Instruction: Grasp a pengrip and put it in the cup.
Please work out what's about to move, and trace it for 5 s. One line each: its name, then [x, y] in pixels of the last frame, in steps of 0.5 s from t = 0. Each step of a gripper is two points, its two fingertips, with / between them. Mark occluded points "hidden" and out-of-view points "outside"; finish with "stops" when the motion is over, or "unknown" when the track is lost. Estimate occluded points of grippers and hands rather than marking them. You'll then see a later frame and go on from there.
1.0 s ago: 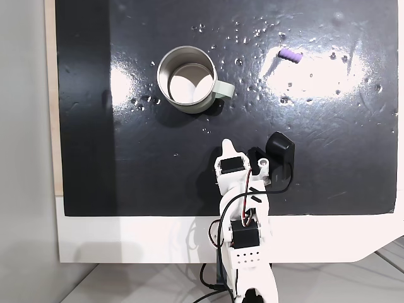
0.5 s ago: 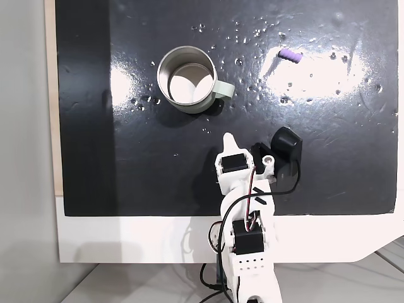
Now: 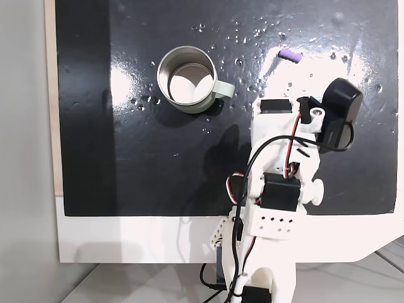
purple pengrip: [290, 56] [290, 56] [290, 56] [290, 56] [290, 56] hidden [286, 65] hidden hidden hidden hidden
gripper: [268, 90]/[268, 90] [281, 71]/[283, 63] [300, 51]/[303, 39] [302, 48]/[309, 20] [292, 64]/[299, 32] [288, 72]/[293, 42] [290, 74]/[291, 65] [289, 73]/[289, 72] [262, 48]/[262, 47] [199, 60]/[198, 59] [182, 68]/[176, 52]

